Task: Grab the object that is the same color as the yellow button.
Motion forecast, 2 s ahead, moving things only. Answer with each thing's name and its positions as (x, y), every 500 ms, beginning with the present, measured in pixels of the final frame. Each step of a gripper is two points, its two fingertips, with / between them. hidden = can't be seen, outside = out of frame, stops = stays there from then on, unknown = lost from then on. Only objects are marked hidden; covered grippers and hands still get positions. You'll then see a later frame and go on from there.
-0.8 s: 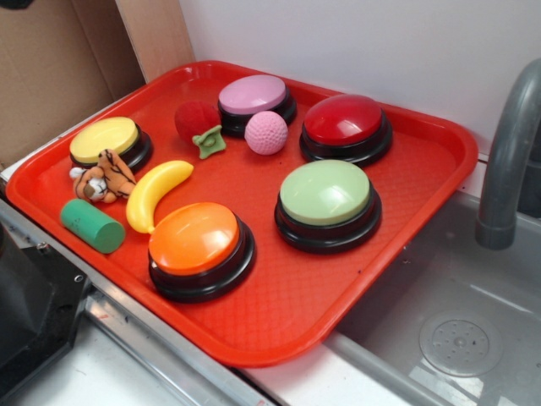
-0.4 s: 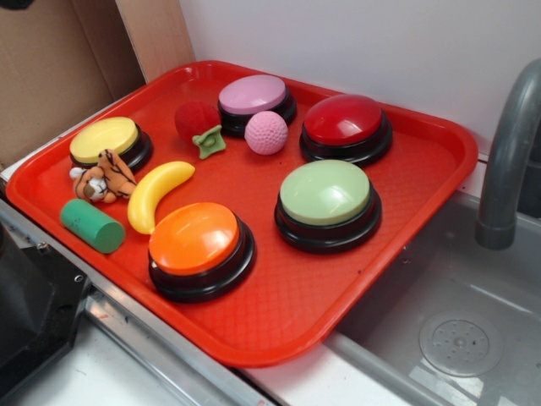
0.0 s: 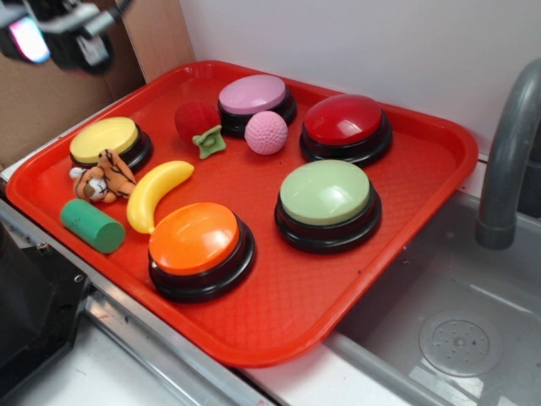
yellow toy banana: (152, 190) (152, 190) (153, 191) (154, 193) (156, 174)
robot's right gripper: (41, 71)/(89, 77) (113, 159)/(173, 160) (134, 197)/(194, 196) (141, 212)/(189, 210) (146, 198)/(184, 198)

